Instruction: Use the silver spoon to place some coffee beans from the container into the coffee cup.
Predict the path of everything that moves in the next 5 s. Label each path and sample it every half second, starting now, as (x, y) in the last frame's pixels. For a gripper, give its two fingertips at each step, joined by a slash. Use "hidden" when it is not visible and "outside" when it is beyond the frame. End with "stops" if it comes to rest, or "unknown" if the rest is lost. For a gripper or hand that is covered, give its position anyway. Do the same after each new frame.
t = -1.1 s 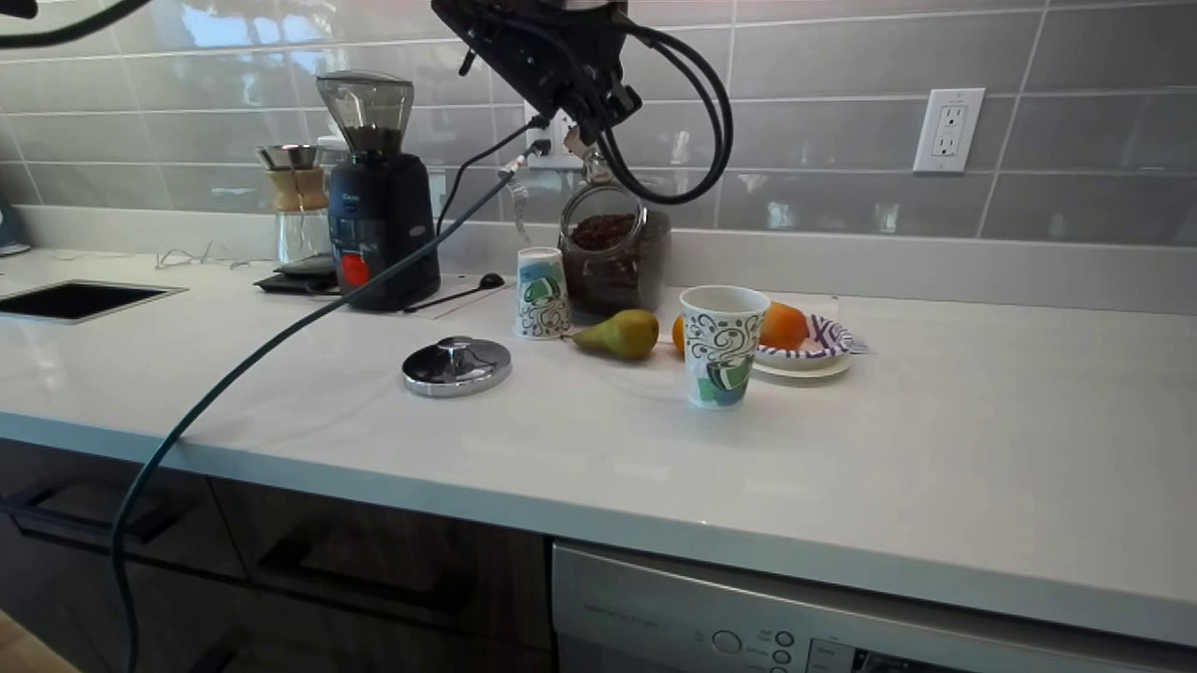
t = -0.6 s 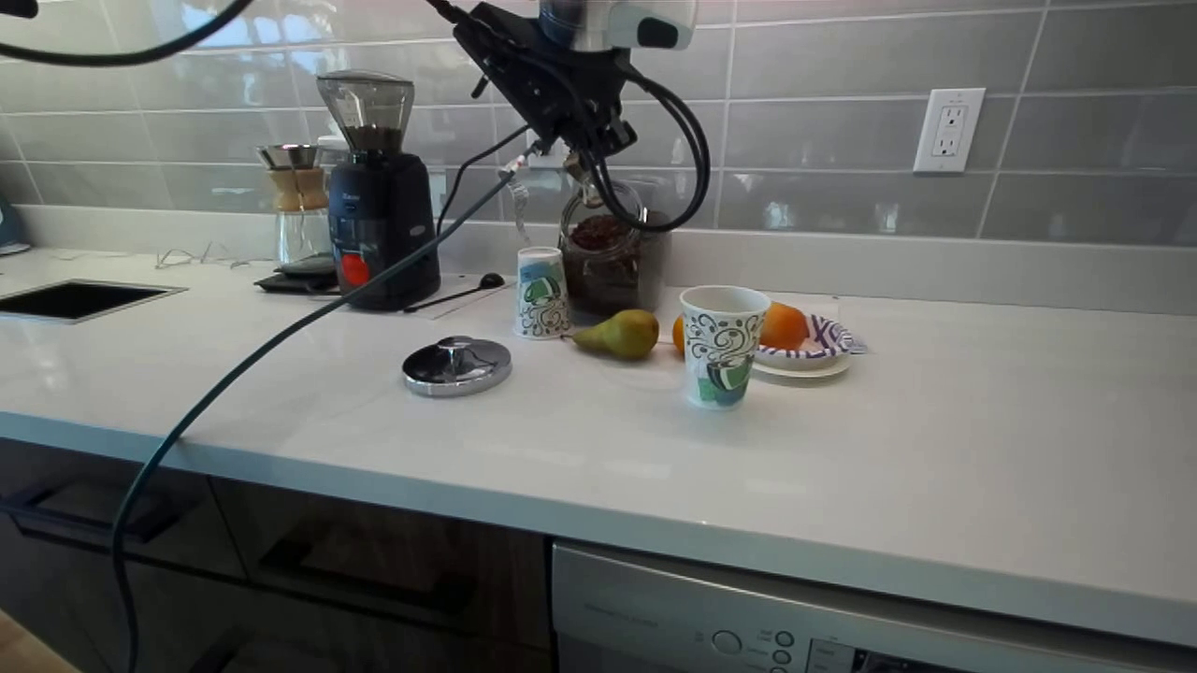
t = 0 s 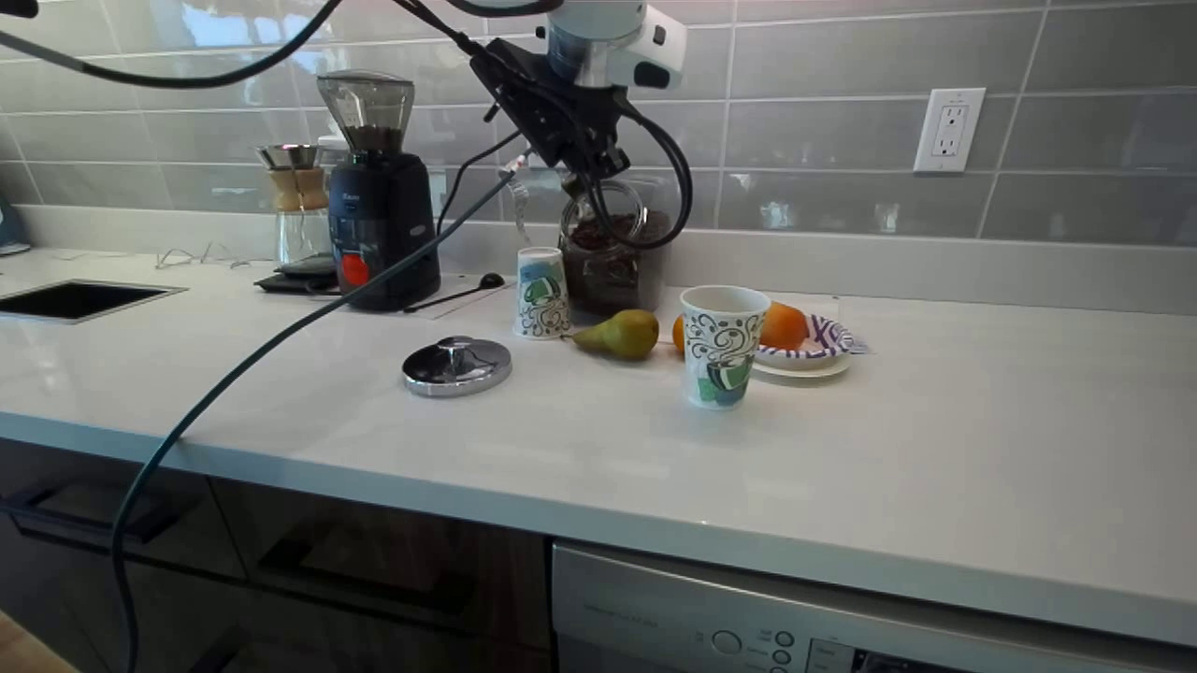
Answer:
gripper: (586, 188)/(585, 186) (595, 197)/(594, 196) (597, 199)/(595, 198) (608, 213)/(606, 212) (604, 227)/(602, 227) (607, 235)/(606, 234) (610, 243)/(597, 239) (626, 227)/(587, 210) (607, 244)/(557, 221) (561, 216)/(504, 196) (480, 199)/(417, 182)

